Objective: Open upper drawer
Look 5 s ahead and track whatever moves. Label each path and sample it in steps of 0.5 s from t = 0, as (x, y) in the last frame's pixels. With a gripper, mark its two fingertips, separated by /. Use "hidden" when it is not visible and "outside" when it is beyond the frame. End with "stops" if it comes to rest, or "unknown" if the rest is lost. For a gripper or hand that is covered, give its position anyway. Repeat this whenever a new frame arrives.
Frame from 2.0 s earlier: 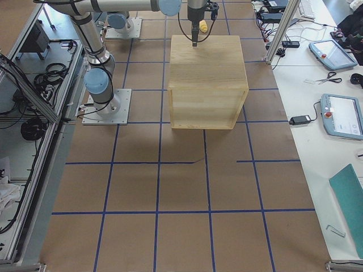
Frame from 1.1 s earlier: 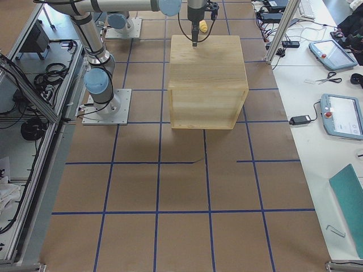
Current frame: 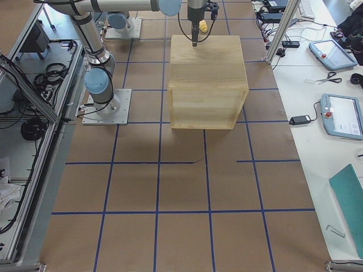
right gripper: outside outside outside outside outside (205, 36)/(195, 36) (205, 40)/(196, 40) (205, 42)/(196, 42) (205, 43)/(196, 43) stops

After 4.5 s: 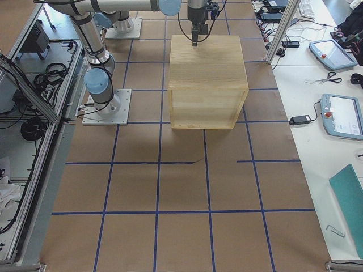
right gripper: (205, 44)/(196, 44) (205, 45)/(196, 44) (205, 46)/(197, 45) (205, 46)/(197, 45) (206, 46)/(197, 45) (206, 46)/(197, 45) (206, 45)/(198, 43) (207, 43)/(198, 41) (207, 41)/(199, 39) (208, 39)/(199, 38) (208, 38)/(200, 36)

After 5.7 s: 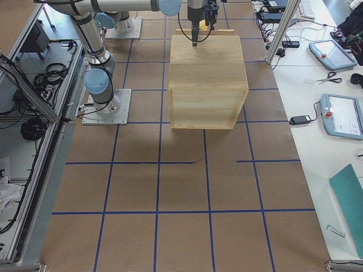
wooden upper drawer: (206, 54) (206, 54) (206, 53) (206, 53) (206, 52) (206, 52) (206, 50) (206, 47) (206, 46) stops
right gripper: (208, 38)/(200, 36) (208, 38)/(200, 36) (208, 38)/(200, 36) (208, 37)/(200, 36) (208, 37)/(200, 35) (208, 36)/(200, 34) (208, 35)/(200, 33) (209, 33)/(200, 31) (209, 32)/(200, 30) stops

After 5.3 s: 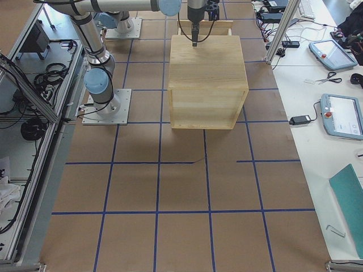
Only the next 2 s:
right gripper: (209, 29)/(200, 28) (209, 28)/(200, 26) (209, 25)/(200, 24) (207, 18)/(199, 16) (206, 14)/(198, 12)

